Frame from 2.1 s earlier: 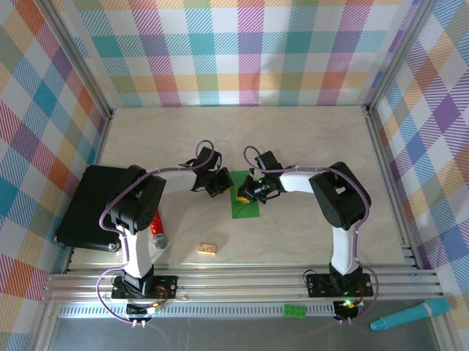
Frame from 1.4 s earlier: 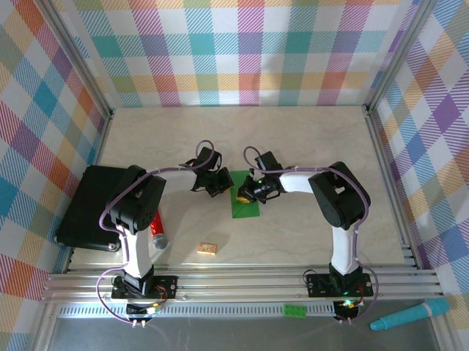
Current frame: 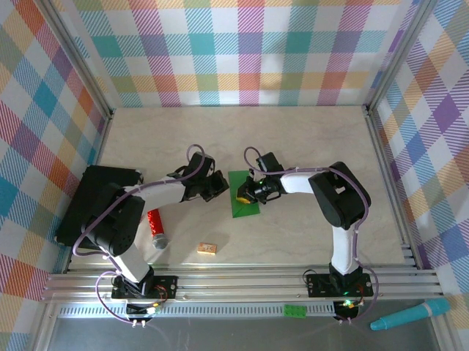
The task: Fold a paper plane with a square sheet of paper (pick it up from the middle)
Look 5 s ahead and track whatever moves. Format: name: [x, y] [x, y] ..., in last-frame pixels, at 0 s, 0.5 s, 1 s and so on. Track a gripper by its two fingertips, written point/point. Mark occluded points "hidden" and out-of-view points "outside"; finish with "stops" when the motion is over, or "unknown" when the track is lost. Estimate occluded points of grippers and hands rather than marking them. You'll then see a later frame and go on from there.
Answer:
robot's left gripper: [227, 188]/[227, 188] [234, 197]/[234, 197] [233, 198]/[233, 198] [232, 198]/[232, 198] [232, 198]/[232, 198] [232, 199]/[232, 199] [232, 198]/[232, 198] [233, 199]/[233, 198] [230, 197]/[231, 197] [242, 204]/[243, 204] [243, 207]/[243, 207]
robot's right gripper: [237, 199]/[238, 200] [238, 200]/[238, 200] [238, 199]/[238, 199] [245, 200]/[245, 200] [250, 193]/[250, 194] [250, 194]/[250, 194] [259, 189]/[259, 189] [244, 198]/[244, 198] stops

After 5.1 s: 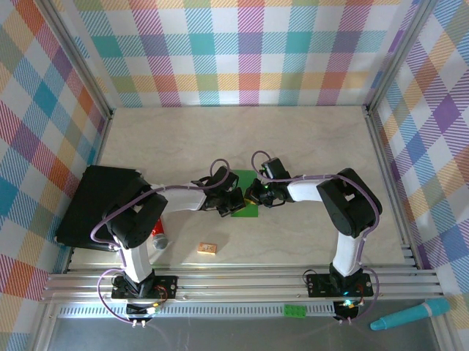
robot's left gripper: [243, 206]/[243, 206] [244, 205]/[244, 205] [244, 204]/[244, 204] [243, 206]/[243, 206] [231, 214]/[231, 214] [236, 200]/[236, 200] [237, 208]/[237, 208] [227, 215]/[227, 215] [236, 206]/[236, 206] stops

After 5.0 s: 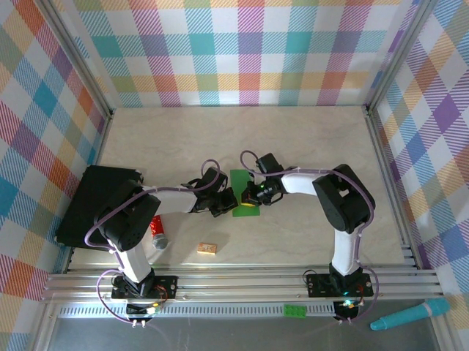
green folded paper: [245, 193] [245, 193] [245, 194] [245, 193] [245, 192] [244, 192] [244, 190] [244, 179] [237, 168] [235, 169] [233, 171]
robot's left gripper: [236, 206]/[236, 206] [236, 206]/[236, 206] [236, 194]/[240, 192] [232, 196]/[235, 194] [232, 195]/[234, 194] [232, 195]/[234, 194] [231, 196]/[233, 194] [217, 182]/[227, 173] [221, 180]/[234, 168] [228, 173]/[235, 167] [228, 173]/[230, 171]
robot's right gripper: [243, 202]/[243, 203] [266, 183]/[266, 183] [256, 192]/[261, 196] [251, 196]/[257, 201] [248, 193]/[253, 197] [244, 195]/[248, 199] [244, 198]/[245, 198] [246, 175]/[246, 175] [240, 167]/[240, 168] [239, 169]/[239, 169] [240, 171]/[240, 172]

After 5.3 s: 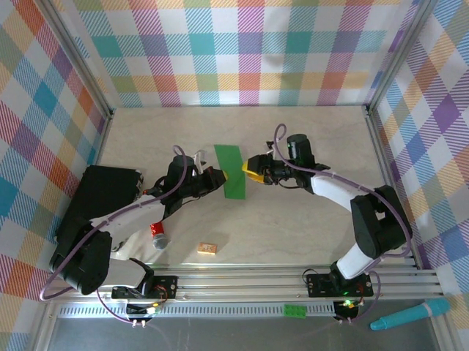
green folded paper: [232, 172] [203, 176] [217, 186] [220, 187] [224, 188] [226, 188] [235, 197] stops
robot's left gripper: [226, 176]/[226, 176] [203, 169]/[203, 169] [222, 183]/[222, 183] [231, 192]/[242, 193] [195, 193]/[215, 186] [184, 201]/[206, 189] [195, 204]/[215, 192] [213, 212]/[227, 201] [219, 214]/[227, 208] [222, 215]/[228, 211] [230, 209]/[236, 205]
robot's right gripper: [243, 168]/[248, 174] [271, 164]/[281, 173] [292, 177]/[304, 187] [292, 180]/[302, 190] [242, 190]/[247, 191] [230, 197]/[233, 198] [243, 207]/[246, 207] [244, 200]/[248, 201] stops

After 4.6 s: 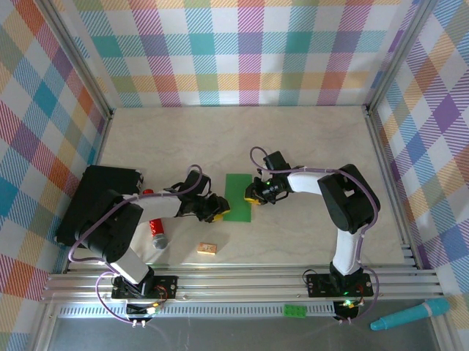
green folded paper: [238, 197] [239, 197] [239, 196] [238, 194] [235, 189] [231, 187] [231, 187] [231, 186] [230, 188] [229, 192] [229, 198]
robot's left gripper: [223, 215]/[229, 211] [230, 208]/[236, 204] [229, 202]/[232, 200] [231, 199]/[231, 199] [225, 196]/[226, 196] [226, 193]/[226, 192] [226, 192]/[226, 192] [226, 191]/[226, 191] [226, 192]/[226, 191] [211, 188]/[215, 184] [225, 187]/[227, 186]
robot's right gripper: [246, 198]/[249, 200] [246, 197]/[249, 200] [246, 196]/[250, 198] [244, 188]/[255, 192] [239, 188]/[252, 185] [233, 204]/[242, 192] [228, 213]/[234, 198] [229, 205]/[233, 196] [231, 205]/[234, 198] [232, 207]/[233, 205] [234, 215]/[234, 214]

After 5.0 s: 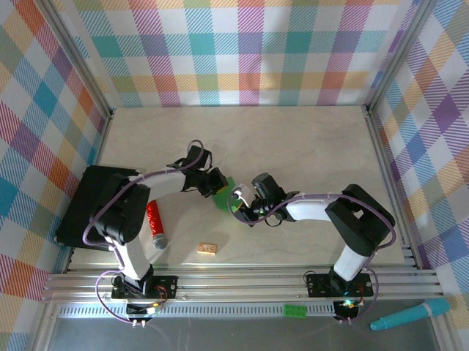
green folded paper: [229, 198] [234, 200] stops
robot's left gripper: [225, 187]/[227, 185] [230, 193]/[231, 192] [232, 194]/[232, 194] [233, 194]/[233, 194] [234, 194]/[234, 194] [234, 195]/[234, 195] [230, 192]/[233, 191] [231, 198]/[233, 197] [233, 203]/[233, 203] [231, 208]/[231, 208] [231, 208]/[231, 208]
robot's right gripper: [234, 215]/[234, 214] [237, 216]/[238, 215] [241, 211]/[241, 210] stops

